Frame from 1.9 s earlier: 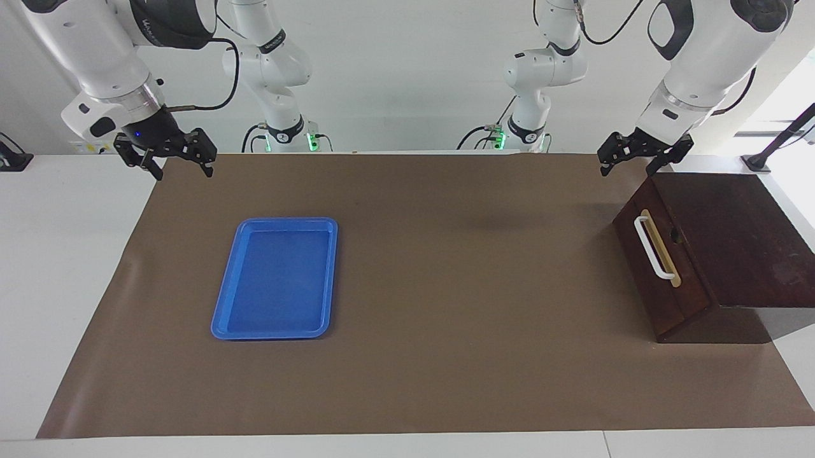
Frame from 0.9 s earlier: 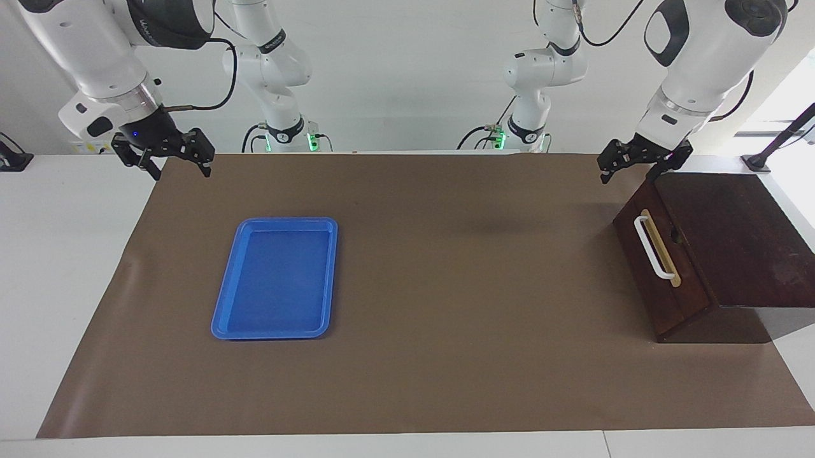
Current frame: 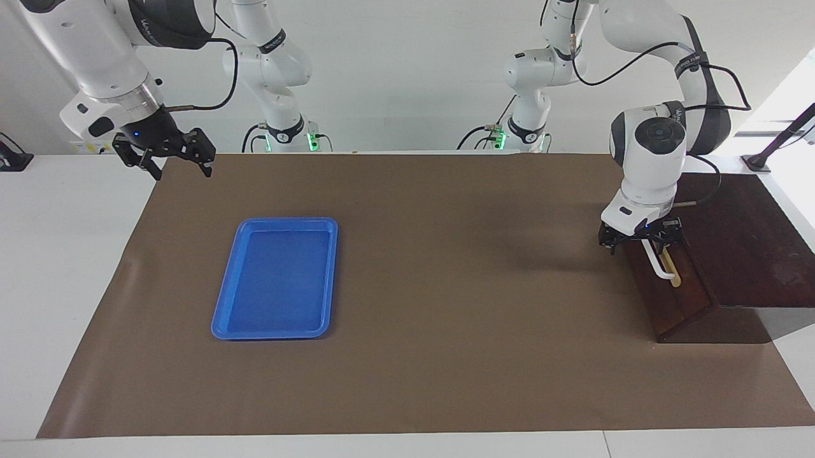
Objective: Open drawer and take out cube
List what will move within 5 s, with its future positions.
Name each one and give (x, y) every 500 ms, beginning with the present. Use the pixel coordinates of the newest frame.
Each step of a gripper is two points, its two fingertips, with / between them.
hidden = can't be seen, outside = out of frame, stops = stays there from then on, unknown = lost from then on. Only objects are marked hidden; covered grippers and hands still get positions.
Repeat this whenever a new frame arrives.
yellow cube: hidden hidden (662, 238) (638, 238) (627, 238) (627, 238) (627, 238) (626, 237) (627, 236) (615, 229) (566, 218)
wooden drawer with white handle: (704, 252) (704, 252) (689, 252) (658, 252) (647, 252) stops
robot's left gripper: (616, 252)/(659, 250) (619, 258)/(662, 257) (607, 268)/(648, 264) (554, 270)/(593, 265) (558, 260)/(598, 252) (625, 252)/(651, 229) (650, 255)/(652, 223) (638, 246)/(636, 216) (631, 246)/(628, 226) (652, 239)/(646, 222) (569, 231)/(560, 212)
robot's right gripper: (160, 177)/(207, 174) (161, 177)/(208, 174) (161, 177)/(208, 174) (162, 177)/(208, 174) (161, 177)/(208, 173) (160, 177)/(207, 173) (170, 176)/(215, 175) (257, 176)/(290, 188) (338, 189)/(360, 209) (373, 195)/(391, 218) (374, 194)/(391, 218)

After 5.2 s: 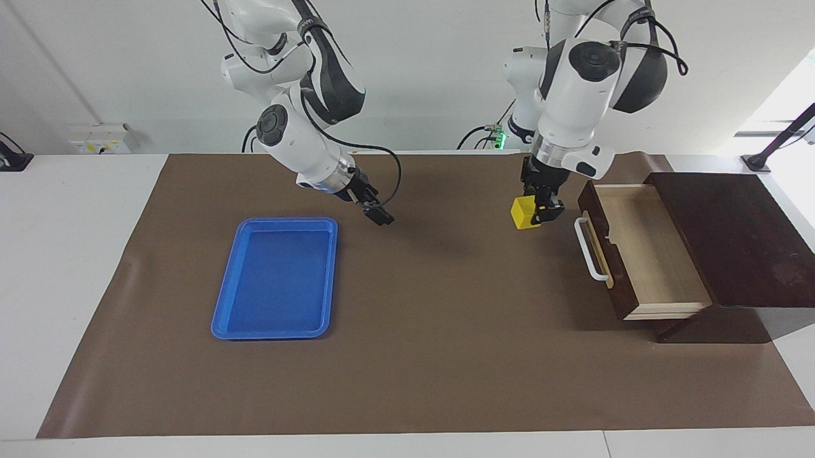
yellow cube: (526, 212) (471, 212) (442, 214) (433, 209) (430, 209) (430, 207) (431, 207) (433, 206) (434, 207) (401, 224) (331, 244)
robot's left gripper: (536, 222)/(527, 204) (471, 224)/(462, 208) (446, 221)/(438, 206) (438, 218)/(431, 202) (437, 216)/(430, 201) (438, 217)/(430, 201) (438, 217)/(431, 201) (439, 216)/(433, 201) (454, 221)/(440, 195) (536, 242)/(517, 212) (588, 258)/(570, 226)
robot's right gripper: (376, 196)/(391, 221) (395, 202)/(404, 229) (413, 207)/(421, 234) (419, 212)/(425, 241) (422, 204)/(430, 232) (422, 202)/(430, 230) (423, 202)/(430, 229) (430, 206)/(435, 222) (430, 206)/(435, 222) (408, 221)/(410, 239) (320, 245)/(317, 265)

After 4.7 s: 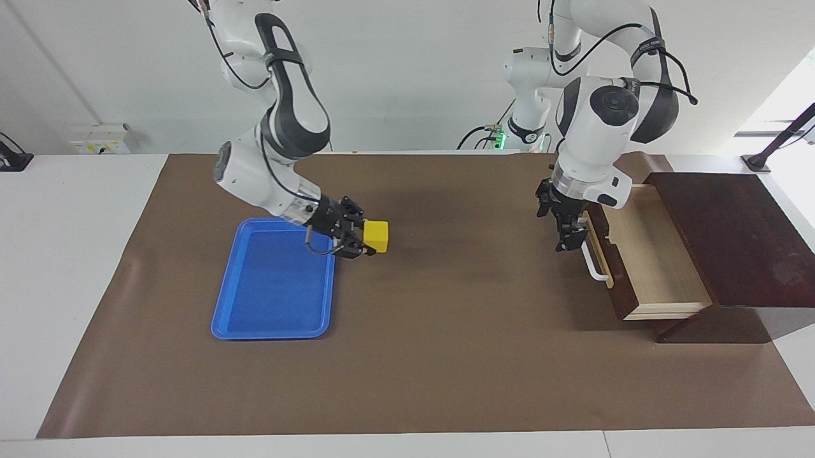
yellow cube: (374, 237) (305, 248) stops
wooden drawer with white handle: (647, 252) (648, 252) (666, 252) (704, 252) stops
robot's left gripper: (562, 249)/(544, 218) (605, 260)/(587, 228) (635, 260)/(618, 228) (678, 253)/(660, 221) (669, 253)/(656, 221) (640, 208)/(659, 180) (601, 192)/(638, 181) (591, 188)/(631, 181) (592, 182)/(631, 177) (600, 180)/(640, 177) (604, 175)/(645, 173)
robot's right gripper: (373, 234)/(372, 253) (308, 246)/(305, 265) (302, 241)/(301, 259) (302, 240)/(302, 256) (304, 239)/(304, 255) (306, 234)/(306, 259) (306, 229)/(306, 258) (274, 210)/(285, 237) (203, 199)/(241, 206) (172, 181)/(219, 175) (178, 172)/(223, 167)

